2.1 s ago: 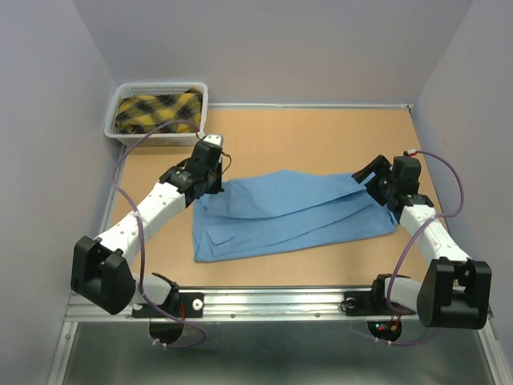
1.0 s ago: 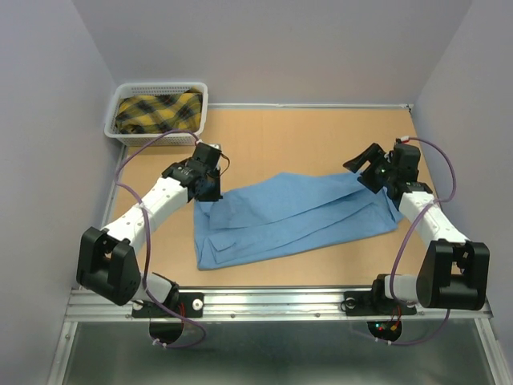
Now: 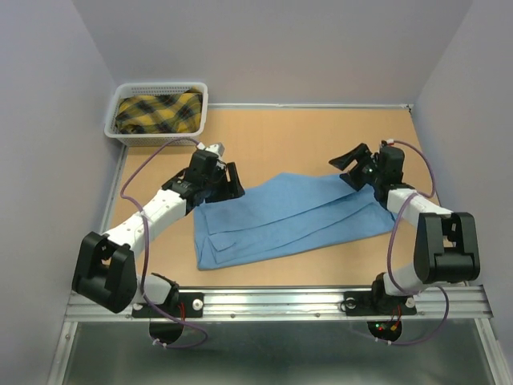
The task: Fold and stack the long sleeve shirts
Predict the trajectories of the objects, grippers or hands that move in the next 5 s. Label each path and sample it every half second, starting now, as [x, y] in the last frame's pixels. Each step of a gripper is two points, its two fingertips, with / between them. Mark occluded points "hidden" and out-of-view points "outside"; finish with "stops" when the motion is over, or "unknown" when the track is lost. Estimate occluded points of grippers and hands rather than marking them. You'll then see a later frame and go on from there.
robot's left gripper: [226, 195]/[244, 192] [224, 198]/[241, 194] [213, 190]/[229, 183] [208, 196]/[226, 187] [211, 217]/[225, 210] [220, 220]/[226, 217] [224, 214]/[224, 214] [226, 210]/[226, 210] [226, 211]/[226, 211] stops
robot's right gripper: [330, 162]/[339, 175] [354, 181]/[358, 197] [361, 159]/[366, 172] [359, 161]/[365, 175] [341, 178]/[351, 189] [338, 192]/[347, 205] [334, 195]/[341, 208] [333, 196]/[339, 208] [335, 195]/[338, 205] [337, 198]/[338, 200] [341, 196]/[341, 196]

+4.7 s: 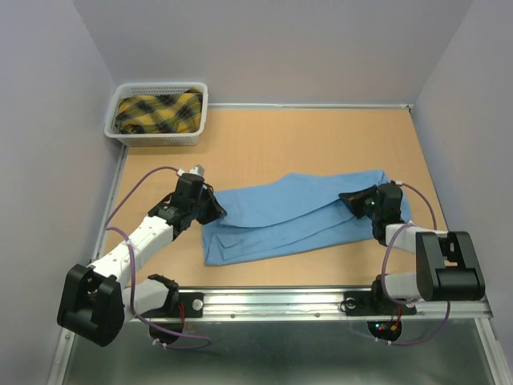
robot's left gripper: [225, 213]/[225, 213] [222, 213]/[222, 213] [217, 217]/[217, 217] [214, 222]/[214, 222] [220, 234]/[220, 234] [220, 237]/[220, 237] [223, 237]/[223, 237] [232, 226]/[232, 226] [233, 225]/[233, 225] [235, 222]/[235, 222] [250, 213]/[250, 213]
robot's right gripper: [339, 194]/[339, 194] [341, 204]/[341, 204] [341, 213]/[341, 213] [341, 217]/[341, 217] [343, 210]/[346, 214] [339, 171]/[347, 180] [324, 178]/[330, 187] [359, 158]/[369, 167] [377, 179]/[386, 189] [378, 181]/[378, 181] [379, 174]/[379, 174]

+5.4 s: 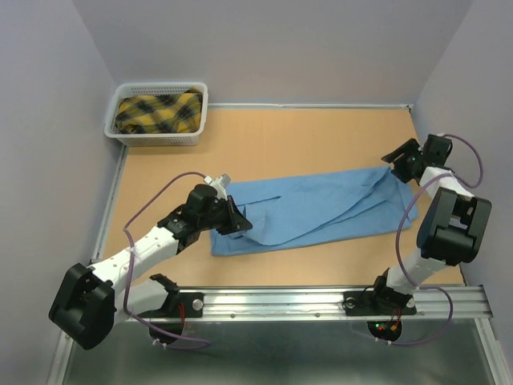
robot's left gripper: [251, 225]/[251, 225] [241, 221]/[251, 218] [243, 197]/[260, 198] [298, 173]/[308, 176] [305, 181]/[314, 185] [310, 176]/[317, 179] [309, 178]/[318, 181] [316, 181]/[316, 181] [316, 180]/[316, 180] [310, 171]/[310, 171] [305, 173]/[320, 176]
robot's right gripper: [383, 158]/[391, 170] [380, 171]/[389, 184] [376, 176]/[385, 187] [375, 176]/[384, 188] [370, 183]/[378, 194] [369, 186]/[377, 196] [368, 187]/[376, 197] [369, 186]/[374, 192] [372, 186]/[372, 186] [377, 190]/[377, 190] [379, 184]/[385, 195]

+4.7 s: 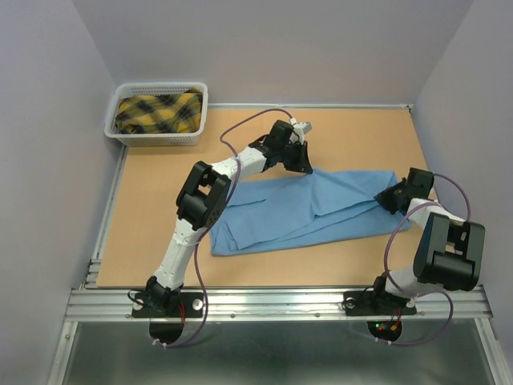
robot's left gripper: [311, 171]/[311, 171] [299, 174]/[317, 176] [267, 187]/[287, 189] [226, 213]/[244, 208] [227, 223]/[242, 218] [235, 223]/[237, 223] [231, 215]/[231, 215] [223, 213]/[223, 213] [236, 217]/[236, 217] [237, 221]/[237, 221] [226, 221]/[245, 217]
robot's right gripper: [377, 197]/[377, 197] [378, 177]/[384, 187] [379, 176]/[385, 186] [373, 177]/[380, 186] [373, 175]/[379, 185] [373, 175]/[379, 184] [373, 175]/[379, 184] [364, 166]/[369, 174] [361, 174]/[365, 183] [376, 180]/[379, 189] [380, 165]/[382, 173]

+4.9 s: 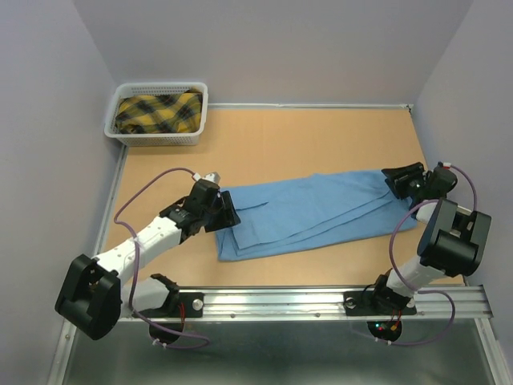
light blue long sleeve shirt: [313, 213] [313, 213] [311, 215] [309, 216] [307, 219] [306, 218] [306, 217] [307, 217] [309, 213] [307, 202] [298, 196]
robot's left gripper: [225, 224]/[240, 220] [251, 199]/[265, 197] [245, 214]/[257, 210] [243, 194]/[254, 192] [239, 209]/[250, 206] [239, 208]/[248, 205] [233, 209]/[242, 205] [226, 191]/[242, 189] [234, 203]/[249, 201] [240, 213]/[251, 210] [246, 234]/[258, 233]
robot's right gripper: [382, 170]/[385, 178] [374, 163]/[375, 171] [379, 159]/[380, 168] [316, 153]/[319, 159] [315, 172]/[317, 178] [339, 172]/[340, 179] [359, 172]/[360, 179] [364, 164]/[371, 174] [351, 204]/[364, 213] [339, 170]/[352, 176] [310, 147]/[323, 149]

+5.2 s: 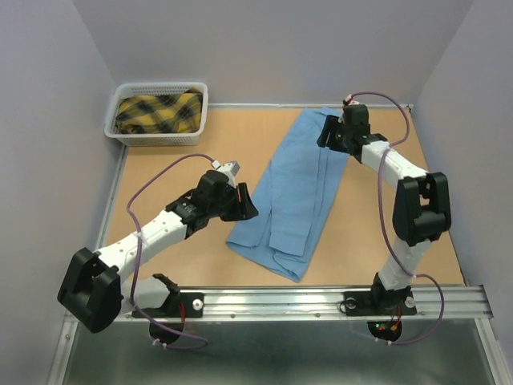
robot's left gripper: [244, 213]/[256, 212] [241, 223]/[250, 223] [253, 229]/[261, 228] [252, 229]/[266, 227] [238, 229]/[258, 226] [236, 236]/[257, 232] [242, 242]/[259, 238] [250, 244]/[265, 241] [256, 250]/[266, 248] [257, 255]/[259, 254] [257, 255]/[258, 254]
robot's right gripper: [319, 142]/[332, 145] [310, 180]/[324, 184] [311, 172]/[323, 174] [312, 162]/[325, 164] [327, 176]/[341, 179] [331, 202]/[349, 208] [332, 231]/[349, 241] [332, 252]/[346, 262] [324, 253]/[338, 263] [323, 258]/[329, 263] [323, 250]/[336, 260]

